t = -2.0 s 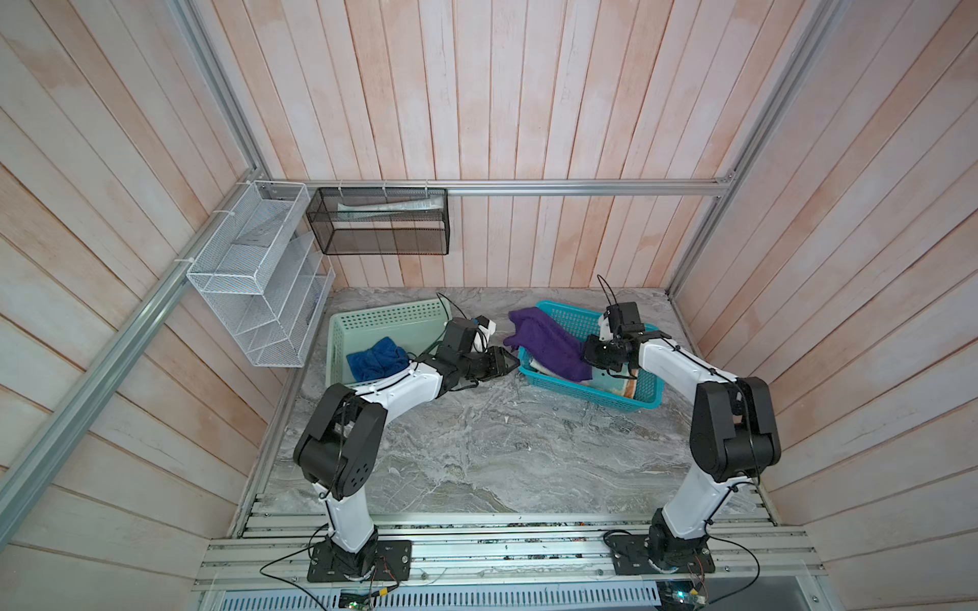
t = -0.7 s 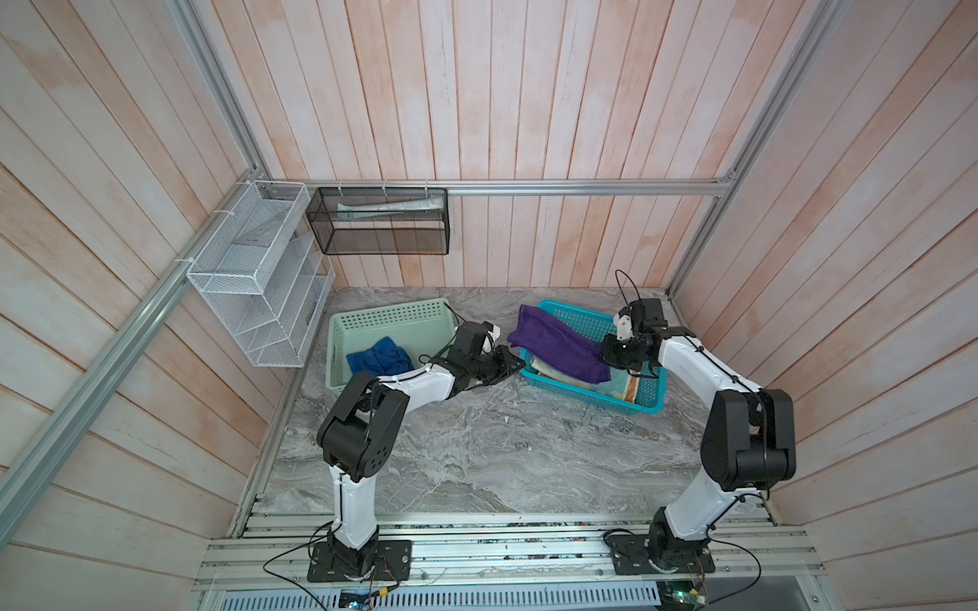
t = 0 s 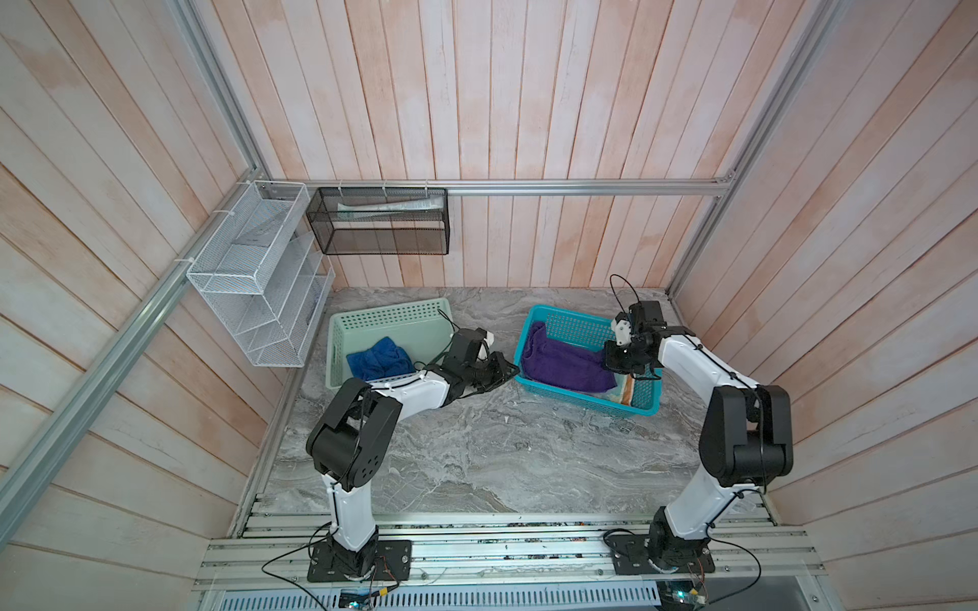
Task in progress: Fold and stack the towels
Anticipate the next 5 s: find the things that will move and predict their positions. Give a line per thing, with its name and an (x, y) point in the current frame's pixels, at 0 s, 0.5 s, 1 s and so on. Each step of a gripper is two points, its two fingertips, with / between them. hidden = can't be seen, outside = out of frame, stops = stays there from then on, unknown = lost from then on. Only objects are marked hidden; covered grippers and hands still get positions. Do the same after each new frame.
blue towel: (379, 360) (379, 360) (379, 360) (379, 360) (379, 360) (379, 360) (379, 360) (379, 360) (379, 360) (395, 339) (497, 364)
purple towel: (565, 362) (568, 363) (571, 365) (573, 365) (575, 365) (579, 367) (581, 370) (579, 370) (579, 368) (585, 339) (587, 339)
teal plastic basket: (588, 359) (588, 359) (588, 359) (590, 360) (590, 361) (590, 362) (588, 362) (587, 362) (587, 360) (593, 331) (593, 331)
left gripper: (518, 367)/(518, 371) (518, 367)/(518, 371) (518, 367)/(518, 371) (521, 368)/(521, 373) (521, 368)/(521, 373) (520, 369)/(520, 374) (524, 367)/(523, 373) (448, 309)/(451, 325) (403, 364)/(406, 371) (408, 309)/(411, 314) (473, 325)/(473, 330)
right gripper: (604, 359)/(605, 365) (617, 343)/(617, 353) (629, 327)/(629, 341) (607, 355)/(609, 369) (616, 369)/(618, 377) (624, 366)/(626, 374) (634, 356)/(634, 367) (542, 388)/(550, 405) (536, 423)/(544, 441) (556, 370)/(561, 384) (554, 364)/(556, 370)

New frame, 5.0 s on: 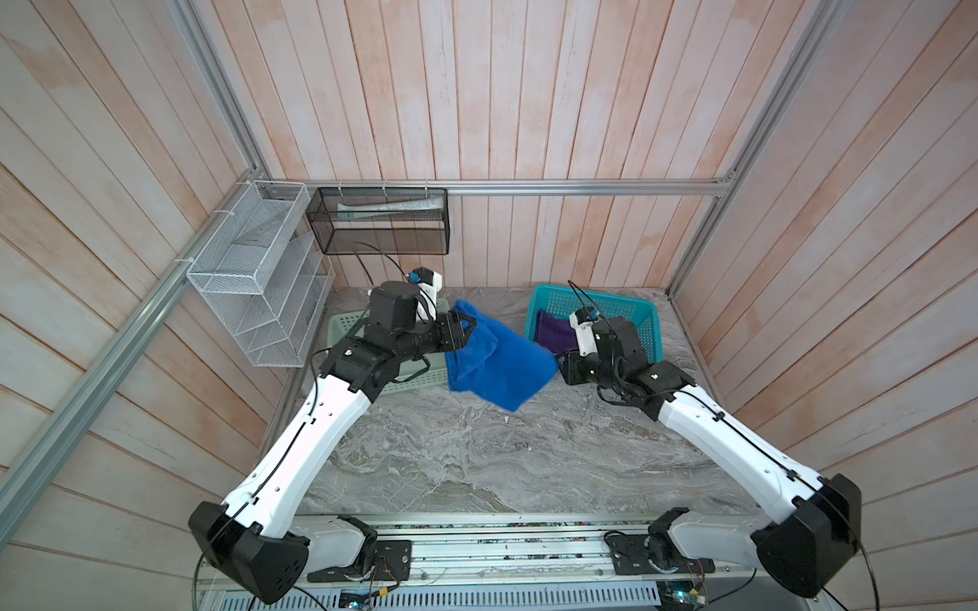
blue towel: (497, 359) (503, 432) (503, 433) (504, 425) (509, 370) (524, 377) (532, 400) (531, 398) (522, 411) (513, 421) (506, 427)
left gripper: (474, 321)/(474, 325) (460, 391)/(460, 397) (478, 387)/(477, 393) (493, 366)/(491, 372) (547, 373)/(538, 394) (539, 383)/(530, 406) (518, 377)/(513, 393) (514, 378)/(512, 388) (478, 419)/(476, 430) (477, 429)/(473, 442) (500, 413)/(495, 429)
right gripper: (556, 359)/(558, 365) (529, 429)/(533, 438) (532, 431)/(536, 440) (541, 428)/(544, 438) (582, 408)/(585, 425) (590, 410)/(595, 426) (569, 418)/(573, 429) (560, 409)/(561, 419) (567, 410)/(568, 420) stops

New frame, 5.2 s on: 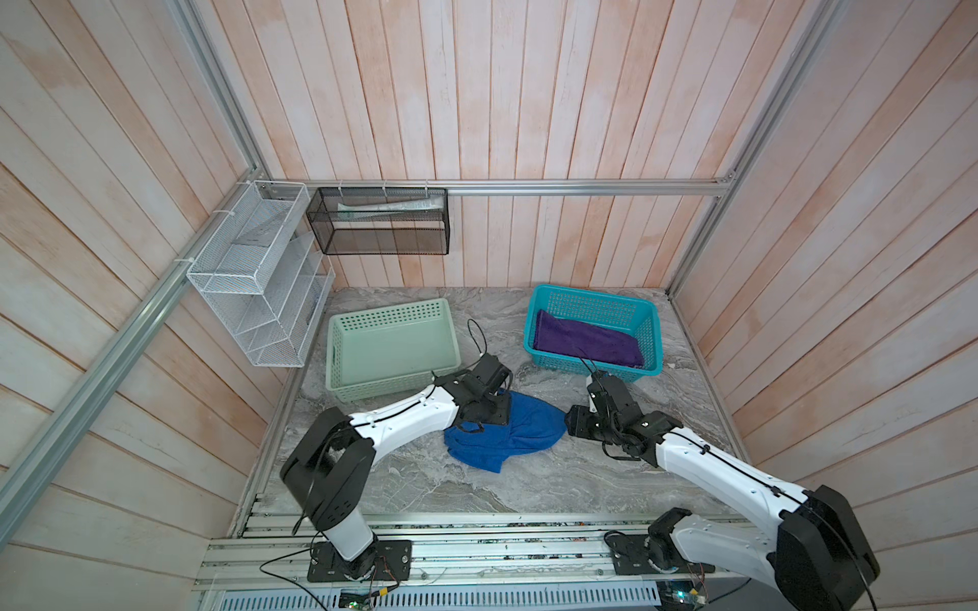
blue towel: (503, 429) (501, 431) (492, 431) (485, 435) (480, 438) (480, 439) (486, 434) (503, 398) (537, 346) (585, 306) (561, 332)
left gripper: (509, 406)/(504, 423) (516, 412)/(510, 419) (484, 409)/(480, 417) (451, 411)/(447, 418) (465, 403)/(458, 410) (492, 396)/(484, 401) (493, 391)/(489, 394) (496, 345)/(495, 350) (496, 280)/(496, 285) (490, 231)/(492, 238) (474, 236)/(475, 243)
right gripper: (565, 417)/(567, 425) (555, 417)/(556, 425) (550, 414)/(550, 420) (555, 421)/(556, 427) (558, 425)/(559, 431) (559, 424)/(560, 430) (564, 417)/(565, 423) (575, 373)/(575, 380) (635, 289)/(633, 296) (740, 209)/(735, 217) (686, 219)/(683, 227)

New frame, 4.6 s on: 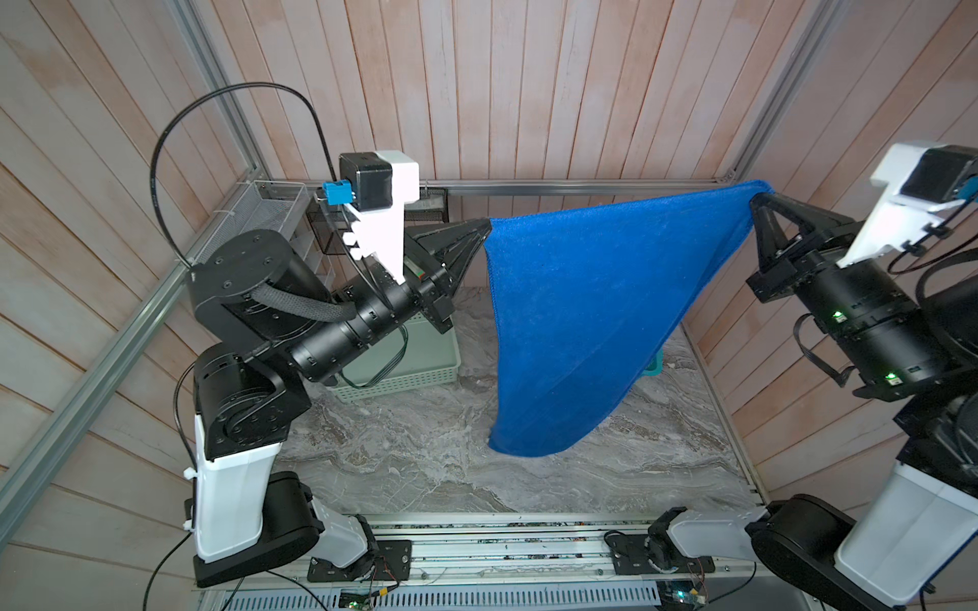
blue towel: (594, 298) (553, 340) (516, 379) (513, 397) (513, 416) (516, 423) (520, 415) (522, 404) (523, 380) (523, 374) (523, 403)
purple towel: hidden hidden (587, 341) (587, 341) (587, 341) (587, 341) (587, 334) (589, 321) stops
teal plastic basket: (593, 331) (593, 331) (593, 331) (593, 331) (593, 331) (593, 331) (594, 325) (596, 314) stops
left gripper: (489, 221)/(491, 229) (470, 239)/(471, 246) (453, 262)/(453, 268) (458, 322)/(458, 328) (471, 390)/(471, 396) (481, 426)/(481, 433) (487, 393)/(487, 399) (484, 332)/(484, 338) (468, 284)/(468, 290) (465, 284)/(465, 290) (465, 378)/(465, 384)
right gripper: (761, 192)/(755, 202) (668, 226)/(665, 234) (583, 262)/(583, 268) (567, 322)/(567, 328) (558, 391)/(559, 397) (553, 419)/(555, 426) (561, 382)/(561, 389) (573, 338)/(573, 344) (578, 292)/(578, 298) (579, 276)/(579, 283) (572, 381)/(573, 387)

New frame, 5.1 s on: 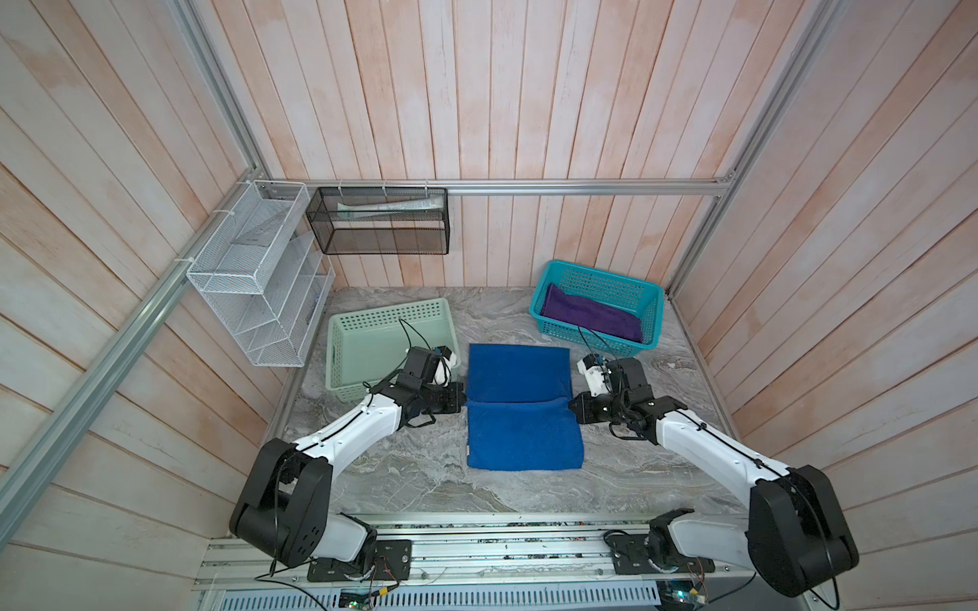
blue towel: (523, 408) (524, 417) (524, 421) (523, 424) (523, 426) (523, 427) (523, 428) (522, 429) (520, 432) stops
light green plastic basket: (391, 348) (391, 348) (391, 348) (391, 348) (391, 348) (391, 348) (391, 348) (389, 348) (382, 346) (375, 344) (371, 345)
left gripper: (466, 397)/(466, 403) (465, 399)/(465, 403) (465, 413)/(465, 419) (466, 428)/(466, 434) (467, 430)/(467, 436) (471, 444)/(471, 450) (475, 457)/(475, 463) (479, 444)/(478, 452) (478, 412)/(476, 422) (477, 379)/(474, 391) (474, 371)/(471, 382)
right gripper: (570, 402)/(572, 408) (573, 386)/(573, 393) (570, 410)/(571, 416) (567, 433)/(568, 440) (577, 417)/(577, 424) (576, 437)/(577, 443) (570, 464)/(572, 471) (561, 467)/(563, 475) (558, 428)/(560, 437) (554, 390)/(557, 399) (547, 373)/(550, 381)

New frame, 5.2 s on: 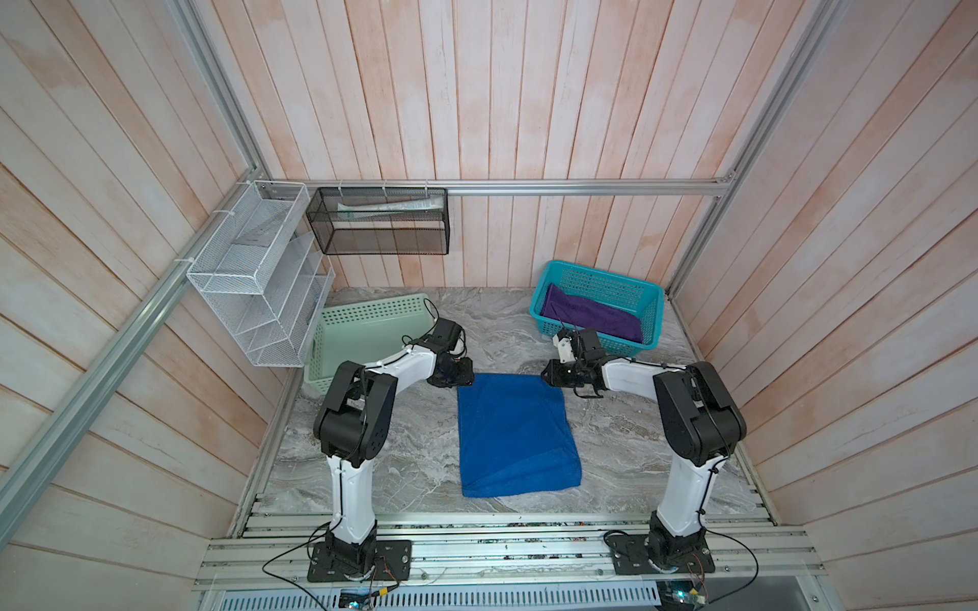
blue towel: (516, 435) (516, 435) (512, 359) (522, 394) (522, 415) (513, 412) (513, 412) (513, 412) (513, 412) (512, 412) (509, 399)
left gripper: (472, 374)/(469, 383) (471, 376)/(469, 382) (472, 335)/(472, 339) (465, 344)/(465, 349) (462, 353)/(461, 358) (462, 352)/(460, 364) (467, 388)/(464, 403) (478, 427)/(479, 439) (480, 436)/(480, 445) (472, 412)/(472, 418) (457, 345)/(457, 350)
right gripper: (542, 373)/(546, 379) (552, 371)/(552, 377) (567, 328)/(569, 333) (587, 338)/(587, 343) (584, 347)/(584, 354) (558, 346)/(560, 357) (570, 390)/(572, 401) (564, 410)/(565, 418) (565, 413)/(566, 421) (567, 396)/(567, 402) (563, 341)/(563, 347)

